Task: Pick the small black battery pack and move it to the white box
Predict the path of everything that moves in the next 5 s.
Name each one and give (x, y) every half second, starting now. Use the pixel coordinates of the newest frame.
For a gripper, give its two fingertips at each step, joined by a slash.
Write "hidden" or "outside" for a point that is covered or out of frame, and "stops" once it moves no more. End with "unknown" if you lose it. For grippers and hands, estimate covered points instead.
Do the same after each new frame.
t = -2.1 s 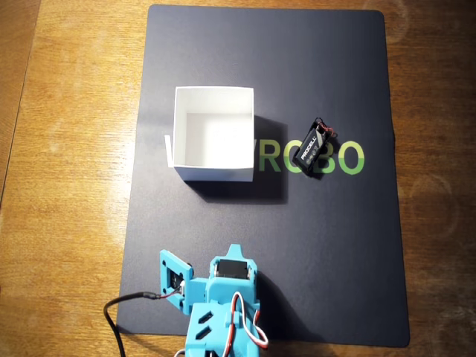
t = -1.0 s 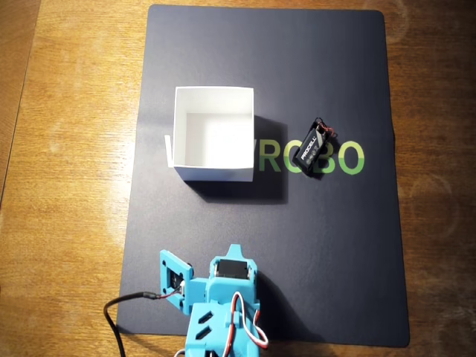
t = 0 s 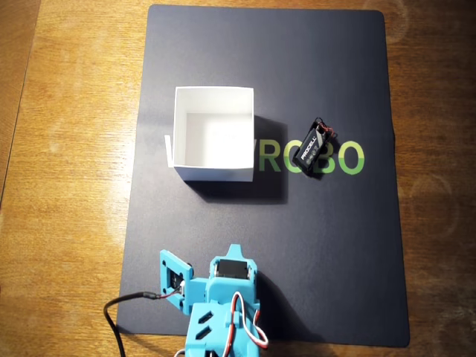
blue robot gripper: (235, 245)/(234, 254) (235, 245)/(234, 254) (235, 245)/(234, 254) (235, 245)/(234, 254) (234, 230)/(234, 239) (282, 154)/(283, 163) (313, 128)/(318, 135) (318, 139)/(328, 147) (308, 146)/(327, 157) (300, 141)/(329, 156) (306, 133)/(335, 149)

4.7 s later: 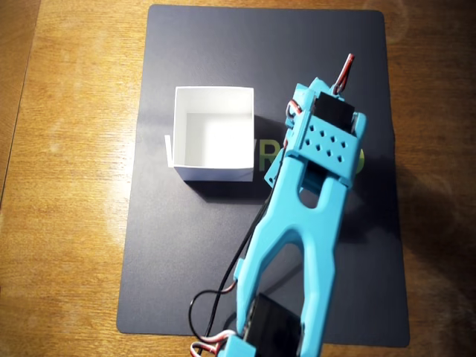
blue robot gripper: (303, 132)/(333, 147) (307, 135)/(336, 150) (304, 142)/(333, 156) (303, 144)/(332, 158) (303, 143)/(331, 157) (303, 143)/(329, 157) (302, 142)/(328, 156) (302, 142)/(325, 154) (302, 142)/(322, 153) stops

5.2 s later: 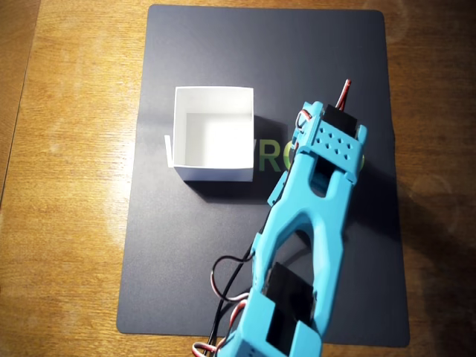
small black battery pack: hidden hidden hidden (263, 73) (208, 86) (204, 114) (215, 122) (225, 129) hidden hidden hidden
blue robot gripper: (302, 141)/(321, 152) (295, 139)/(315, 150) (290, 117)/(312, 127) (250, 70)/(275, 80) (194, 83)/(221, 92) (191, 112)/(216, 120) (202, 119)/(226, 127) (213, 126)/(236, 135) (211, 132)/(233, 140) (210, 135)/(233, 143) (210, 135)/(236, 145)

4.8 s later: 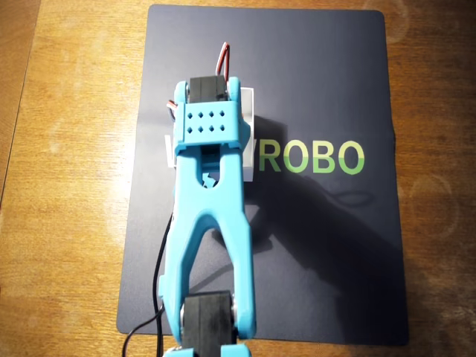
blue robot gripper: (210, 135)/(236, 145) (209, 135)/(236, 145) (209, 129)/(236, 140) (209, 104)/(234, 119) (215, 101)/(235, 119) (236, 158)/(245, 173) (249, 197)/(250, 212) (249, 223)/(247, 240) (248, 235)/(246, 250) (247, 236)/(245, 250) (247, 242)/(245, 253)

